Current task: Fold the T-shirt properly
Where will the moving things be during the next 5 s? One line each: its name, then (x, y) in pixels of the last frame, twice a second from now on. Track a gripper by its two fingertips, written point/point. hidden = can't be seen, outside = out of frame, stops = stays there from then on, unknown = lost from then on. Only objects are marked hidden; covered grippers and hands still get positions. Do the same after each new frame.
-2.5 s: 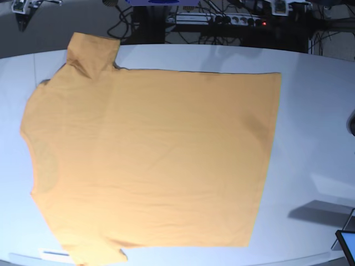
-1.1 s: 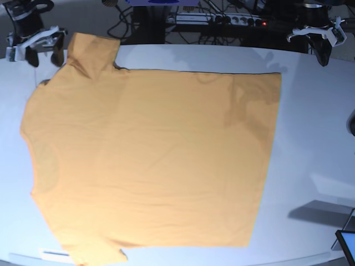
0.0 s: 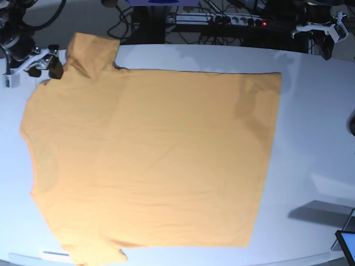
robot's left gripper: (324, 56)/(324, 56) (324, 58)/(324, 59) (324, 59)/(324, 59) (325, 62)/(325, 62) (310, 74)/(302, 77) (294, 69)/(287, 71) (291, 62)/(285, 64) (287, 66)/(280, 67) (288, 74)/(282, 76) (283, 82)/(277, 83) (264, 86)/(258, 87)
robot's right gripper: (57, 77)/(39, 75) (62, 81)/(46, 77) (73, 82)/(66, 81) (73, 81)/(72, 81) stops

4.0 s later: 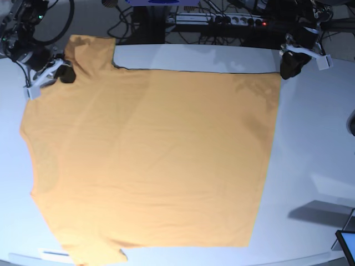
orange T-shirt: (146, 152) (147, 152) (147, 153) (149, 152) (153, 148) (155, 145) (155, 146) (155, 148) (154, 147) (153, 143) (152, 142)
robot's left gripper: (288, 74)/(282, 76) (283, 82)/(277, 83) (264, 86)/(258, 87) (260, 86)/(260, 86) (275, 79)/(275, 79) (275, 75)/(275, 75) (279, 81)/(279, 81) (281, 87)/(280, 87) (285, 93)/(285, 93) (283, 80)/(282, 80) (280, 73)/(279, 73)
robot's right gripper: (71, 81)/(70, 81) (71, 81)/(71, 81) (73, 80)/(72, 80) (87, 85)/(87, 85) (77, 85)/(76, 85) (69, 76)/(68, 76) (66, 81)/(66, 81) (65, 87)/(64, 88) (64, 93)/(63, 93) (56, 82)/(55, 82) (54, 74)/(54, 74)

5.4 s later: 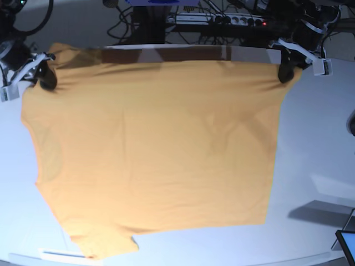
orange T-shirt: (152, 144) (155, 152) (157, 158) (158, 162) (158, 165) (158, 167) (159, 173) (159, 177) stops
robot's left gripper: (281, 79)/(281, 79) (299, 95)/(299, 95) (306, 108)/(306, 108) (298, 95)/(297, 95) (297, 100)/(296, 100) (297, 118)/(297, 118) (303, 127)/(303, 127) (300, 135)/(300, 135) (292, 153)/(292, 153) (276, 152)/(276, 152) (273, 156)/(272, 156)
robot's right gripper: (51, 87)/(50, 87) (52, 105)/(52, 105) (65, 117)/(64, 117) (64, 121)/(64, 121) (67, 121)/(67, 121) (68, 130)/(67, 130) (77, 145)/(77, 145) (82, 157)/(81, 157) (85, 162)/(85, 162) (82, 166)/(81, 166) (81, 168)/(79, 168)

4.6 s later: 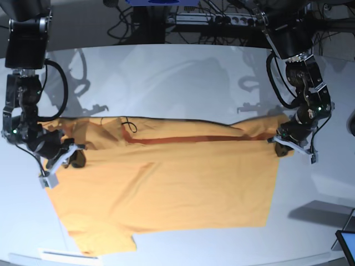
robot's left gripper: (276, 152)/(275, 152) (272, 159)/(267, 160) (275, 165)/(267, 167) (277, 165)/(262, 167) (277, 172)/(262, 174) (278, 182)/(264, 187) (278, 188)/(268, 189) (268, 159)/(268, 159) (264, 146)/(264, 146) (245, 141)/(245, 141) (249, 131)/(249, 131)
robot's right gripper: (81, 165)/(81, 165) (82, 168)/(77, 168) (87, 168)/(70, 167) (89, 167)/(67, 166) (89, 165)/(67, 164) (89, 162)/(68, 161) (82, 167)/(59, 168) (73, 159)/(73, 159) (71, 149)/(70, 149) (69, 141)/(68, 141) (69, 133)/(69, 133)

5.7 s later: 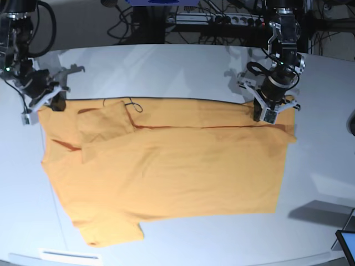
orange T-shirt: (161, 162) (161, 153) (162, 150) (163, 150) (163, 150) (163, 150) (163, 149) (163, 149) (162, 148) (161, 146) (161, 143)
robot's left gripper: (252, 112)/(252, 112) (252, 99)/(252, 99) (258, 96)/(258, 96) (269, 108)/(269, 108) (264, 93)/(264, 93) (281, 85)/(281, 85) (288, 91)/(288, 91) (295, 94)/(295, 94) (293, 98)/(293, 98) (286, 97)/(286, 97) (285, 89)/(285, 89)
robot's right gripper: (61, 109)/(61, 109) (62, 96)/(62, 96) (57, 93)/(57, 93) (65, 122)/(64, 122) (69, 120)/(69, 120) (71, 114)/(71, 114) (70, 111)/(69, 111) (68, 107)/(68, 107) (65, 100)/(65, 100) (65, 91)/(65, 91) (65, 83)/(65, 83)

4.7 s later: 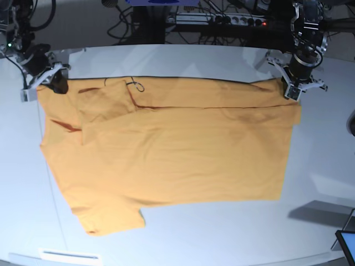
orange T-shirt: (161, 145) (161, 141) (161, 135) (161, 131) (161, 130) (161, 128) (157, 128) (146, 133) (128, 136) (120, 135) (113, 129)
robot's left gripper: (285, 93)/(285, 93) (284, 88)/(284, 88) (285, 82)/(285, 82) (287, 76)/(287, 76) (287, 74)/(287, 74) (287, 74)/(287, 74) (283, 75)/(283, 75) (260, 86)/(260, 86) (245, 87)/(245, 86) (228, 83)/(228, 83) (230, 73)/(230, 73)
robot's right gripper: (64, 88)/(64, 88) (66, 80)/(66, 80) (59, 72)/(59, 72) (59, 71)/(59, 71) (59, 71)/(59, 71) (57, 69)/(57, 69) (49, 74)/(49, 74) (33, 81)/(33, 81) (19, 82)/(18, 82) (16, 83)/(15, 83) (8, 72)/(8, 72)

